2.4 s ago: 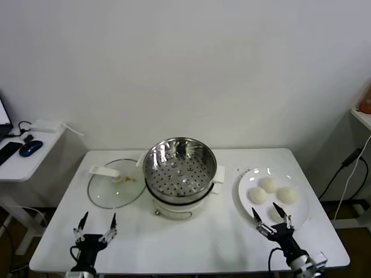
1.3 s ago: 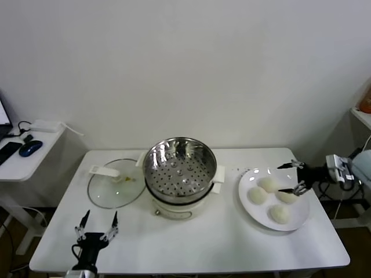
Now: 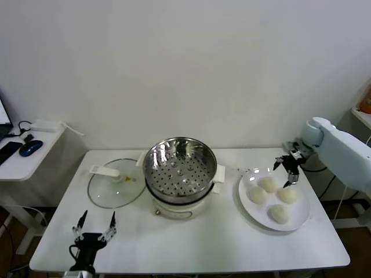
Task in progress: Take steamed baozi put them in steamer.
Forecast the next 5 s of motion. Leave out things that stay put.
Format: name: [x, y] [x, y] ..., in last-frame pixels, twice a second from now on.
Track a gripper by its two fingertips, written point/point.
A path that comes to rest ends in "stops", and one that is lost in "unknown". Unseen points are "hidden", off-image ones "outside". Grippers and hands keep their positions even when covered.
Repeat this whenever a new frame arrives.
white baozi: [268, 185] [268, 185] [268, 184] [268, 182] [267, 180] [262, 169] [243, 152] [214, 145] [191, 145] [181, 154] [180, 157]
robot's left gripper: [87, 207]/[114, 208] [86, 209]/[113, 210] [86, 210]/[113, 210] [85, 210]/[112, 210] [85, 210]/[112, 210] [83, 210]/[111, 210] [82, 210]/[109, 210] [78, 211]/[106, 210] [72, 212]/[101, 211] stops
robot's right gripper: [274, 171]/[283, 188] [271, 174]/[278, 191] [268, 175]/[274, 192] [267, 176]/[272, 192] [268, 175]/[273, 189] [259, 156]/[266, 171] [232, 134]/[244, 148] [200, 132]/[216, 141] [178, 142]/[196, 146] [172, 152]/[189, 154] [172, 154]/[188, 155]

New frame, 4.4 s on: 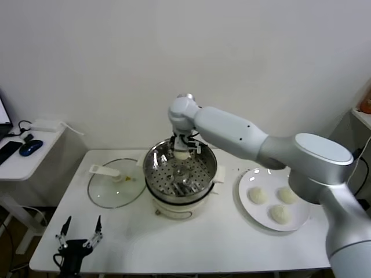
robot's right gripper: [173, 151]/[190, 153] [172, 154]/[188, 155] [170, 154]/[189, 156] [172, 147]/[192, 149] [200, 132]/[217, 145] [248, 146]/[257, 165] [262, 172]/[269, 191] [258, 182]/[265, 200] [257, 183]/[264, 201] [256, 186]/[262, 204] [255, 187]/[261, 202]

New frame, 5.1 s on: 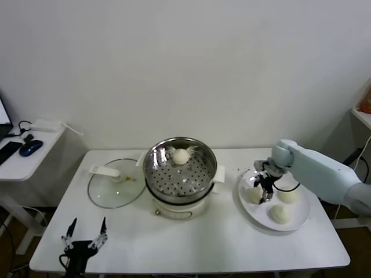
white baozi: [257, 195] [257, 181] [237, 154] [200, 148] [173, 155] [165, 166] [164, 171] stops
robot's right gripper: [255, 186]/[260, 201] [253, 169]/[257, 184] [233, 138]/[237, 154] [193, 135]/[197, 151] [165, 151]/[169, 167] [162, 160]/[167, 175] [162, 164]/[167, 180] [161, 165]/[166, 181] [163, 159]/[170, 177] [203, 148]/[213, 167] [257, 168]/[270, 188]

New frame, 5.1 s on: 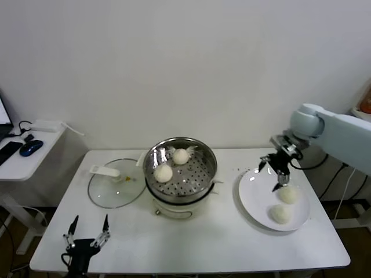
white baozi: [281, 214] [281, 214] [281, 214] [281, 214] [279, 213] [278, 209] [259, 177] [217, 161] [189, 169] [183, 180] [182, 185]
robot's right gripper: [264, 175]/[276, 194] [279, 197]/[293, 217] [279, 202]/[291, 221] [274, 202]/[285, 222] [274, 205]/[283, 221] [272, 200]/[282, 215] [247, 168]/[262, 181] [206, 153]/[224, 160] [175, 168]/[194, 172] [174, 177]/[192, 180] [173, 183]/[192, 185]

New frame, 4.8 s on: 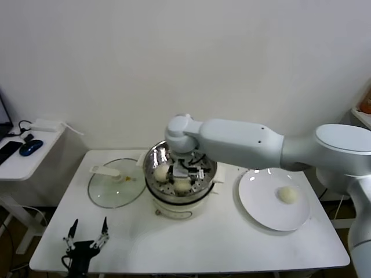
robot's right gripper: [173, 182]/[192, 184] [171, 185]/[191, 186] [169, 183]/[192, 185] [176, 165]/[199, 169] [211, 140]/[229, 155] [258, 148]/[268, 167] [282, 171]/[292, 190] [288, 181]/[296, 199] [285, 182]/[293, 201] [285, 185]/[293, 202] [285, 186]/[291, 200]

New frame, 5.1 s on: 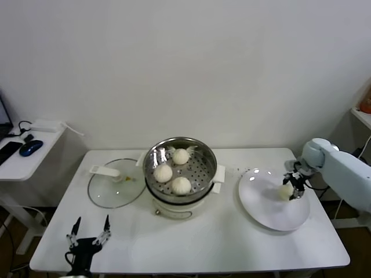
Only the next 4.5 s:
white baozi: [287, 192] [260, 169] [233, 147] [214, 155] [196, 163] [197, 165] [198, 168] stops
robot's left gripper: [80, 214]/[107, 212] [82, 207]/[109, 205] [84, 204]/[111, 202] [81, 205]/[109, 203] [79, 206]/[107, 205] [80, 207]/[108, 205] [80, 207]/[108, 206] [80, 208]/[108, 206] [80, 205]/[108, 203] [82, 203]/[110, 202]
robot's right gripper: [285, 184]/[291, 199] [265, 158]/[269, 172] [233, 140]/[236, 155] [201, 145]/[205, 160] [196, 155]/[199, 170] [198, 157]/[201, 171] [200, 159]/[203, 173] [199, 156]/[204, 173] [202, 143]/[206, 161] [216, 124]/[214, 144]

